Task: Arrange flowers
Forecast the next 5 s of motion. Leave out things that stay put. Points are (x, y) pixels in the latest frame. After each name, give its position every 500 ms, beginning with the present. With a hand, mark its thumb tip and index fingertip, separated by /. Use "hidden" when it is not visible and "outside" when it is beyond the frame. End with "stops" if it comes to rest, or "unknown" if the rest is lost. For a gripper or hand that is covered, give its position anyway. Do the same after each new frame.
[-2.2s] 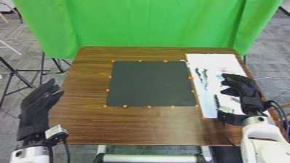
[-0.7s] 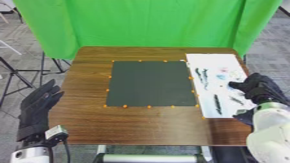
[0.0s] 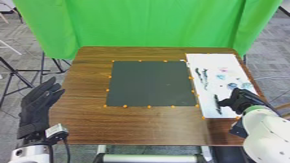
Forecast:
right five-fingered robot hand: (218, 104)/(231, 97) (216, 108)/(227, 103) (213, 110)/(222, 105) (213, 109)/(220, 105) (213, 108)/(219, 105) (213, 107)/(218, 105) (211, 109)/(217, 106) (212, 108)/(219, 104) (214, 106)/(221, 102) (209, 110)/(218, 106) (209, 110)/(216, 107)

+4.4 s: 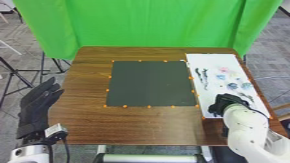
single leafy green sprig: (217, 107) hidden hidden hidden hidden (221, 105) stops
right five-fingered robot hand: (209, 110)/(218, 106) (209, 110)/(217, 107) (209, 109)/(215, 107) (211, 109)/(216, 106) (214, 108)/(218, 105) (215, 99)/(220, 96) (215, 106)/(223, 101) (214, 111)/(222, 106) (217, 109)/(222, 105) (218, 108)/(223, 105) (219, 108)/(223, 105)

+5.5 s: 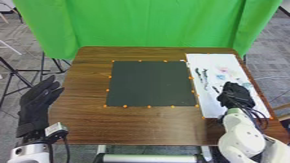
single leafy green sprig: (220, 94) (198, 81) (162, 78) (137, 85) (128, 91) (126, 97) stops
left five-fingered robot hand: (63, 89)/(59, 83) (62, 89)/(58, 83) (62, 89)/(58, 84) (66, 87)/(62, 82) (71, 84)/(67, 79) (77, 81)/(73, 76) (79, 80)/(76, 75) (78, 80)/(74, 75) (67, 87)/(63, 81) (62, 92)/(58, 87) (63, 94)/(59, 89)
right five-fingered robot hand: (218, 99)/(222, 96) (198, 83)/(201, 81) (162, 81)/(165, 79) (136, 86)/(140, 84) (126, 91)/(130, 89) (126, 97)/(129, 95) (124, 96)/(128, 93) (120, 95)/(127, 90) (120, 83)/(129, 77) (151, 72)/(165, 69) (208, 75)/(221, 71)

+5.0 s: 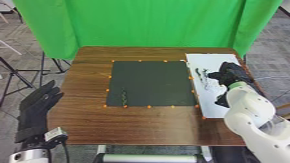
forked green sprig with long thin stems: hidden (243, 102) (243, 102) (243, 102) (244, 102) (246, 103) (247, 104) (243, 97) (213, 88) (178, 81) (148, 83)
right five-fingered robot hand: (208, 75)/(221, 71) (229, 91)/(240, 85) (240, 96)/(250, 91) (243, 105)/(253, 100) (244, 110)/(252, 105) (248, 110)/(253, 107) (252, 110)/(256, 107) (250, 101)/(254, 99) (222, 91)/(225, 89) (187, 82)/(191, 80) (155, 84)/(159, 82)

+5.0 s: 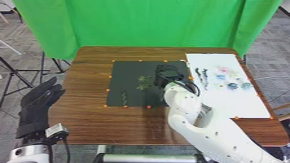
forked green sprig with long thin stems: (148, 83) (138, 94) (137, 94) (136, 93) (136, 93) (136, 93) (137, 94) (140, 95) stops
left five-fingered robot hand: (65, 91)/(61, 86) (67, 87)/(63, 82) (67, 87)/(63, 82) (67, 87)/(64, 82) (69, 86)/(65, 81) (70, 86)/(66, 81) (68, 88)/(65, 82) (64, 90)/(60, 85) (65, 91)/(61, 86) (66, 91)/(62, 86) (67, 90)/(63, 85)
right five-fingered robot hand: (155, 84)/(159, 82) (147, 95)/(150, 92) (144, 95)/(147, 93) (141, 96)/(145, 94) (142, 97)/(146, 94) (142, 97)/(146, 95) (142, 96)/(148, 93) (145, 88)/(154, 84) (166, 74)/(174, 70) (189, 72)/(197, 68) (198, 76)/(206, 73)

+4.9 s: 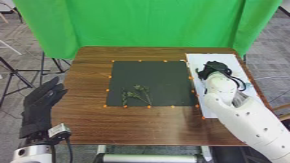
dark green V-shaped leafy sprig: (203, 78) (203, 78) (203, 78) (202, 78) (203, 76) (194, 79) (180, 86) (168, 92) (167, 94) stops
right five-fingered robot hand: (198, 75)/(206, 72) (198, 81)/(206, 77) (198, 83)/(205, 79) (200, 83)/(205, 80) (202, 81)/(206, 79) (195, 84)/(199, 82) (182, 91)/(186, 89) (171, 97)/(175, 95) (170, 99)/(174, 97) (168, 98)/(175, 95) (165, 95)/(175, 91)

